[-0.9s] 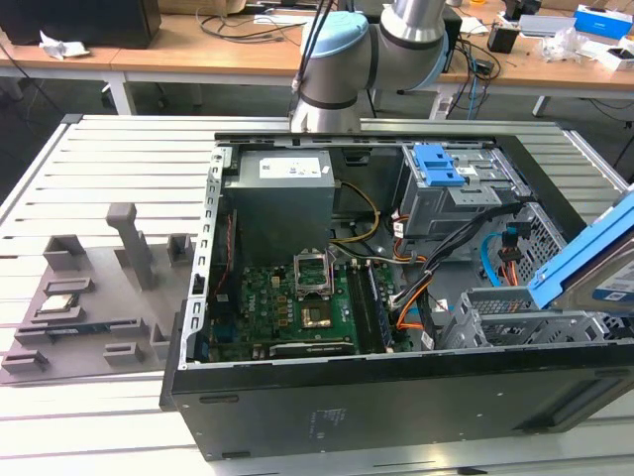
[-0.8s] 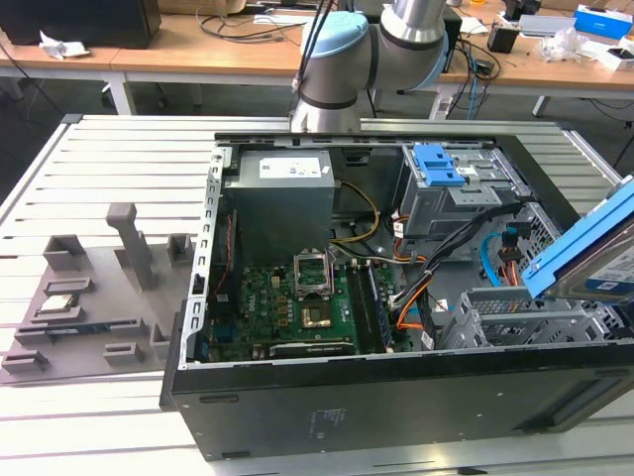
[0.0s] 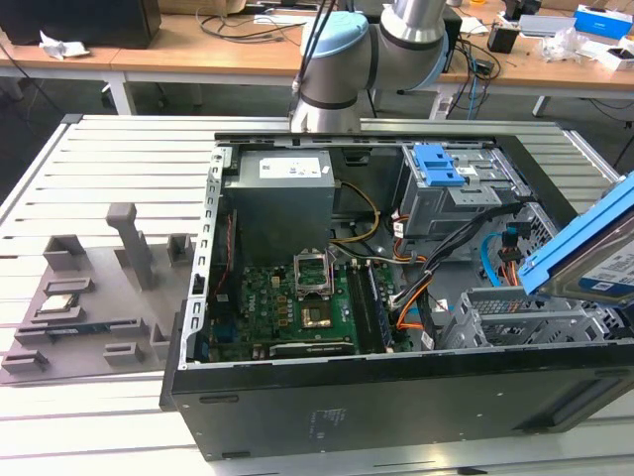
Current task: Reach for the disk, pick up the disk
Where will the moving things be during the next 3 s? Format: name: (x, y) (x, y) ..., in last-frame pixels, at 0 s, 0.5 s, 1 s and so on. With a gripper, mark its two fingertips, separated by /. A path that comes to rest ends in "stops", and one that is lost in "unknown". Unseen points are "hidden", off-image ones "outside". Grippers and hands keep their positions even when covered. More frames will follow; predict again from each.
hard disk in blue caddy: (604, 244) (597, 239) (589, 234) (582, 229) (579, 230) (578, 233) (577, 236)
gripper: outside outside (624, 189)/outside (611, 196)/(631, 222) (604, 200)/(624, 226) (600, 205)/(620, 231) (600, 205)/(619, 231)

